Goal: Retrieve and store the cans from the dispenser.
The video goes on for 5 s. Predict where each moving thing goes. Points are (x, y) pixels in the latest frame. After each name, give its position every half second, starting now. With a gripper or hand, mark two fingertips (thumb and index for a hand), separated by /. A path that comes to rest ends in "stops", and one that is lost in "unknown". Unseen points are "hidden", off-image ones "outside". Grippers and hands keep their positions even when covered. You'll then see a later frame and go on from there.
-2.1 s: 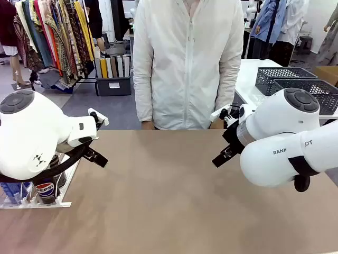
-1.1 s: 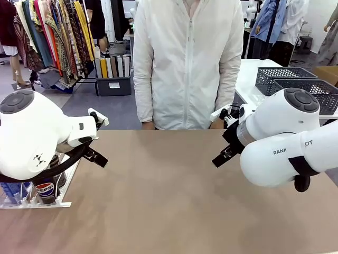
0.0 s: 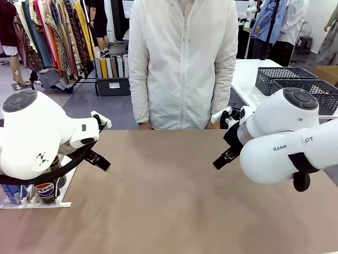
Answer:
dark gray plastic basket: (306, 97) (306, 97) (306, 97) (306, 97) (308, 99) (301, 117) (284, 150) (276, 162) stops
hand on the left: (151, 137)/(148, 144) (148, 138)/(145, 144) (161, 144)/(157, 151) (227, 121)/(227, 127) (275, 100)/(280, 105) (271, 99)/(277, 108) (241, 114)/(241, 127) (226, 124)/(223, 136) (203, 128)/(200, 138) (179, 131)/(176, 140) (168, 134)/(164, 141)
hand on the right: (207, 133)/(209, 140) (204, 130)/(206, 137) (218, 123)/(221, 130) (253, 94)/(253, 103) (273, 80)/(274, 87) (275, 90)/(281, 94) (270, 110)/(280, 115) (260, 120)/(270, 126) (243, 124)/(250, 130) (226, 127)/(230, 134) (222, 129)/(225, 136)
robot's left gripper: (107, 169)/(90, 158) (104, 165)/(86, 165) (8, 99)/(11, 122) outside outside outside outside outside outside (1, 158)/outside (11, 168)/outside
robot's right gripper: (238, 161)/(220, 173) (238, 165)/(219, 161) (299, 131)/(306, 113) outside outside stops

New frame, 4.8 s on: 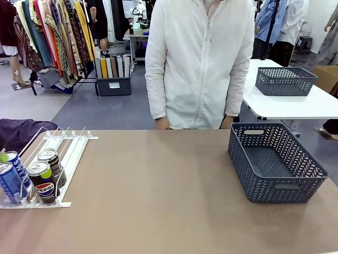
blue Pocari Sweat can: (11, 183) (11, 184) (11, 184) (8, 185) (8, 186) (6, 181) hidden hidden (24, 150) (121, 155) (165, 178)
blue Pocari Sweat can: (17, 171) (17, 171) (17, 171) (17, 172) (17, 172) (13, 175) (9, 183) stops
hand on the left: (170, 133)/(166, 141) (165, 135)/(161, 142) (158, 133)/(154, 141) (150, 135)/(147, 142) stops
hand on the right: (221, 129)/(224, 135) (223, 130)/(227, 137) (218, 131)/(221, 138) (205, 133)/(208, 140) (208, 134)/(211, 141) stops
robot's left gripper: (5, 162)/outside (17, 174)/outside (19, 173)/outside (15, 178)/outside (14, 179)/outside (5, 170)/outside outside outside (8, 136)/outside (132, 148)/(116, 146) (174, 179)/(159, 173)

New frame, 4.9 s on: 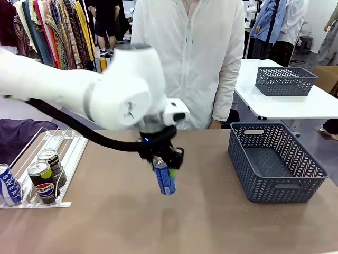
blue Pocari Sweat can: (164, 176) (169, 187) (169, 186) (169, 186) (169, 186) (178, 181) (224, 159) (270, 138) (269, 141) stops
hand on the left: (151, 135)/(147, 142) (149, 135)/(146, 142) (149, 135)/(146, 142) (149, 135)/(146, 142) (162, 138)/(156, 144) (186, 139)/(180, 145) (229, 135)/(231, 136) (271, 130)/(283, 127) (244, 119)/(242, 124) (190, 122)/(184, 126) (163, 129)/(159, 133)
hand on the right: (209, 132)/(211, 139) (208, 132)/(211, 139) (208, 132)/(211, 139) (208, 132)/(211, 139) (209, 131)/(212, 138) (210, 130)/(213, 137) (214, 129)/(217, 134) (217, 128)/(220, 132) (220, 128)/(223, 133) (224, 130)/(227, 137) (225, 132)/(228, 139)
robot's left gripper: (172, 174)/(157, 168) (178, 187)/(163, 181) (177, 187)/(162, 180) (184, 170)/(158, 162) (126, 133)/(101, 134) outside outside outside outside outside outside

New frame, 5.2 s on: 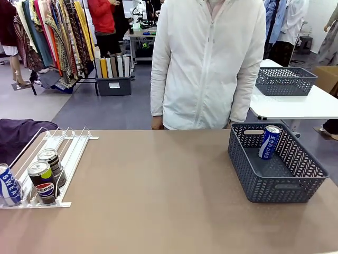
blue Pocari Sweat can: (8, 185) (8, 185) (8, 185) (8, 185) (8, 185) (8, 185) (8, 185) (8, 186) (6, 178) (3, 163) (3, 149)
hand on the left: (162, 130)/(159, 135) (164, 134)/(160, 140) (162, 135)/(158, 142) (157, 135)/(153, 142) (151, 136)/(147, 143) (151, 138)/(148, 145) stops
hand on the right: (226, 132)/(229, 140) (227, 133)/(231, 140) (227, 133)/(230, 140) (220, 134)/(223, 141) (214, 132)/(217, 140) (213, 130)/(215, 137) stops
robot's left gripper: outside (3, 152)/outside outside (10, 163)/outside (18, 173)/outside (18, 179)/outside (13, 182)/outside (11, 182)/outside (5, 170)/outside outside outside

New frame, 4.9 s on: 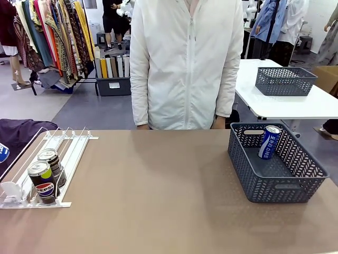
blue Pocari Sweat can: (1, 151) (10, 140) (51, 134) (116, 141) (141, 156) (166, 171) (171, 176) (172, 176) (172, 176) (174, 176) (220, 144)
hand on the left: (149, 138)/(146, 145) (149, 138)/(146, 145) (150, 138)/(146, 145) (151, 139)/(147, 146) (151, 139)/(147, 146) (151, 139)/(147, 146) (151, 139)/(147, 146) (149, 138)/(145, 144) (170, 111)/(165, 120) (178, 144)/(177, 155) (221, 129)/(227, 130)
robot's left gripper: outside outside (55, 116)/(38, 121) (143, 146)/(127, 145) (175, 169)/(161, 164) (177, 175)/(163, 170) (178, 177)/(163, 172) (184, 170)/(160, 161) (169, 136)/(144, 133) (58, 99)/(47, 116) outside

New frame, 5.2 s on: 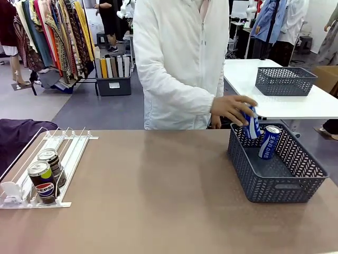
dark gray plastic basket: (276, 162) (276, 162) (276, 162) (276, 162) (276, 162) (276, 162) (276, 162) (255, 140) (261, 114) (284, 104) (302, 97)
blue Pocari Sweat can: (269, 142) (269, 142) (269, 142) (269, 142) (269, 142) (269, 142) (268, 142) (247, 124) (250, 102) (269, 96) (284, 91)
blue Pocari Sweat can: (251, 122) (247, 142) (247, 141) (247, 141) (247, 141) (247, 141) (246, 140) (227, 124) (238, 105) (263, 100) (284, 96)
hand on the left: (248, 110)/(257, 104) (250, 129)/(259, 129) (184, 116)/(175, 119) (164, 126)/(160, 127) (169, 128)/(166, 130) (208, 119)/(204, 122) (231, 125)/(229, 144) (218, 112)/(224, 129) (234, 98)/(246, 108) (264, 95)/(275, 102) (288, 92)/(298, 97)
hand on the right: (212, 126)/(216, 130) (217, 126)/(220, 131) (223, 129)/(226, 135) (225, 130)/(228, 137) (227, 128)/(232, 133) (237, 119)/(248, 123) (262, 121)/(272, 125) (240, 104)/(245, 109) (234, 88)/(240, 91) (252, 83)/(258, 87) (266, 79)/(272, 84)
robot's left gripper: outside outside outside (10, 124)/outside (30, 143)/outside (38, 144)/(7, 145) (48, 156)/(18, 158) (58, 168)/(29, 172) (60, 172)/(31, 175) (56, 175)/(27, 177) (54, 175)/(31, 177)

